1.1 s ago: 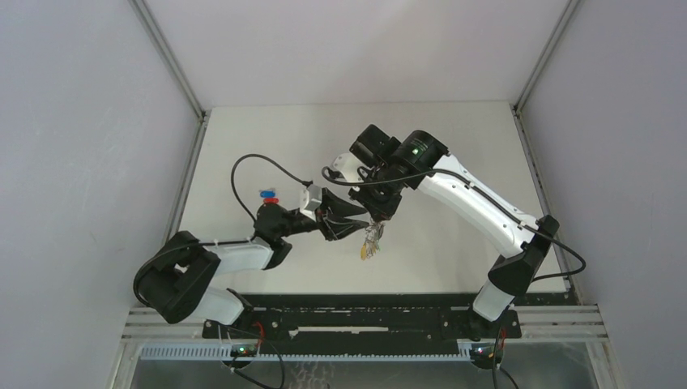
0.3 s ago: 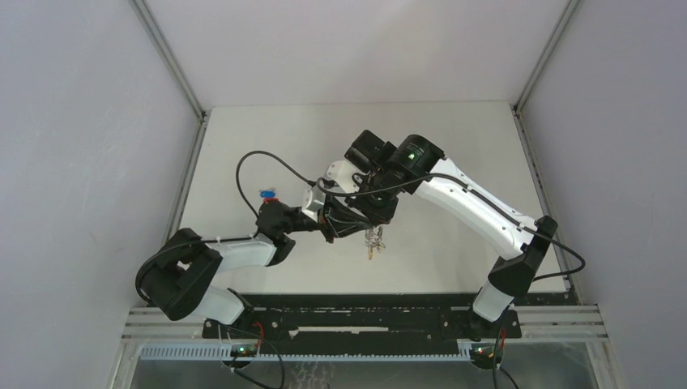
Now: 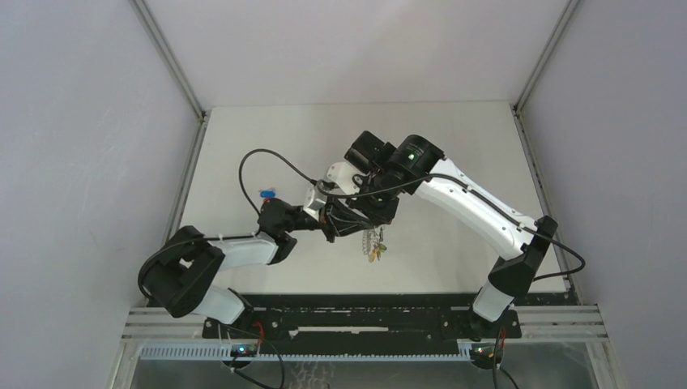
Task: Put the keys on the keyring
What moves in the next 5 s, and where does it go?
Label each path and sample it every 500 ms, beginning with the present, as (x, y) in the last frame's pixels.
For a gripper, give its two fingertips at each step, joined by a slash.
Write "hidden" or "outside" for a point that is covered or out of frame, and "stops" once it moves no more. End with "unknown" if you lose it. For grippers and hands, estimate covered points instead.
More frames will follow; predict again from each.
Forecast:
metal keyring with yellow grip and keys: (374, 241) (373, 230) (368, 227) (369, 227) (368, 228) (365, 227) (364, 229) (365, 229) (364, 223) (359, 215) (353, 203)
robot's left gripper: (374, 224)/(374, 224) (371, 215)/(371, 215) (366, 209)/(366, 209) (364, 209)/(364, 209) (363, 209)/(363, 209) (362, 209)/(362, 209) (362, 211)/(362, 211) (363, 212)/(363, 212) (364, 204)/(364, 204) (358, 193)/(358, 193) (350, 182)/(350, 182)
robot's right gripper: (375, 223)/(375, 223) (374, 217)/(376, 211) (388, 208)/(390, 201) (375, 207)/(376, 201) (370, 209)/(370, 205) (369, 209)/(369, 209) (366, 211)/(366, 210) (369, 211)/(369, 208) (381, 215)/(393, 181) (372, 209)/(390, 178) (366, 212)/(384, 188)

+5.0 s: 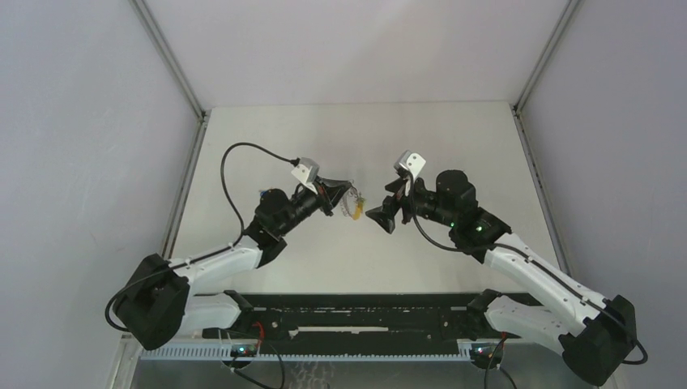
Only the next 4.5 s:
metal keyring with yellow grip and keys: (353, 202) (354, 196) (349, 200) (371, 188) (399, 183) (407, 189) stops
robot's left gripper: (350, 182)/(350, 182) (349, 178)/(349, 178) (351, 179)/(351, 179) (331, 170)/(346, 175) (289, 189)/(315, 191) (274, 204)/(302, 200) (258, 213)/(284, 203) (209, 213)/(234, 204) (195, 218)/(226, 208) (194, 219)/(225, 208)
robot's right gripper: (366, 212)/(384, 188) (354, 213)/(370, 196) (354, 205)/(355, 203) (377, 194)/(378, 193) (414, 184)/(414, 184) (418, 195)/(426, 201) (434, 189)/(458, 200) (461, 190)/(494, 192) (463, 197)/(496, 199) (463, 197)/(496, 199)

